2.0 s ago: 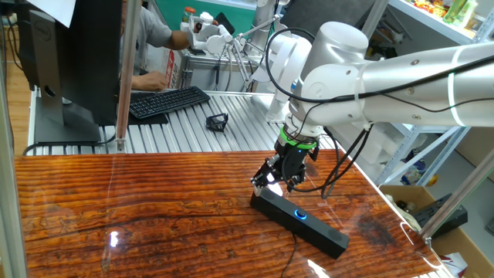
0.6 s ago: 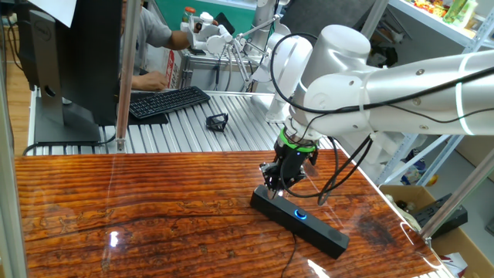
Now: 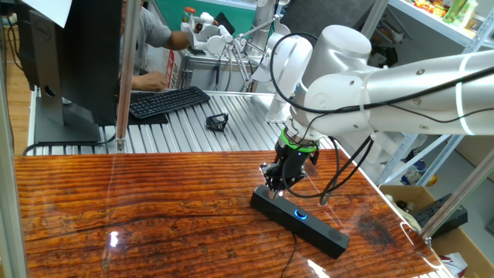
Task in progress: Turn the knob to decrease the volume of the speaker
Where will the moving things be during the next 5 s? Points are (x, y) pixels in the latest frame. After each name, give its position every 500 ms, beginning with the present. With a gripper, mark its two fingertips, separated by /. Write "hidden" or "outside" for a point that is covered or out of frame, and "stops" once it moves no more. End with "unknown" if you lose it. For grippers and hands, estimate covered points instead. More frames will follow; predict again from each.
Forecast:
gripper: (271, 198)/(271, 198) (276, 197)/(276, 197) (284, 198)/(284, 198) (289, 200)/(289, 200) stops

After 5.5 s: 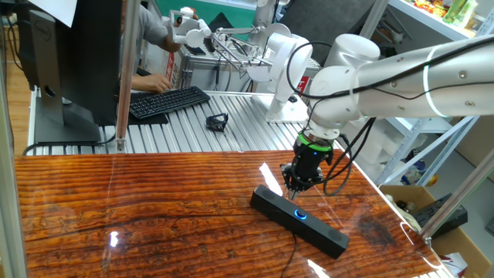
gripper: (289, 198)/(289, 198) (291, 200)/(291, 200) (306, 205)/(306, 205) (321, 210)/(321, 210) (320, 211)/(320, 211) (325, 219)/(325, 219) (318, 222)/(318, 222) (313, 218)/(313, 218) (309, 214)/(309, 214) (304, 210)/(304, 210) (302, 209)/(302, 209)

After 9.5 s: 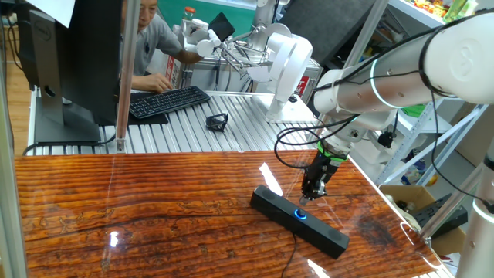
gripper: (301, 203)/(301, 203) (301, 203)/(301, 203) (301, 203)/(301, 203) (300, 203)/(300, 203) (300, 205)/(300, 205) (300, 206)/(300, 206) (300, 207)/(300, 207) (300, 209)/(300, 209) (299, 207)/(301, 212) stops

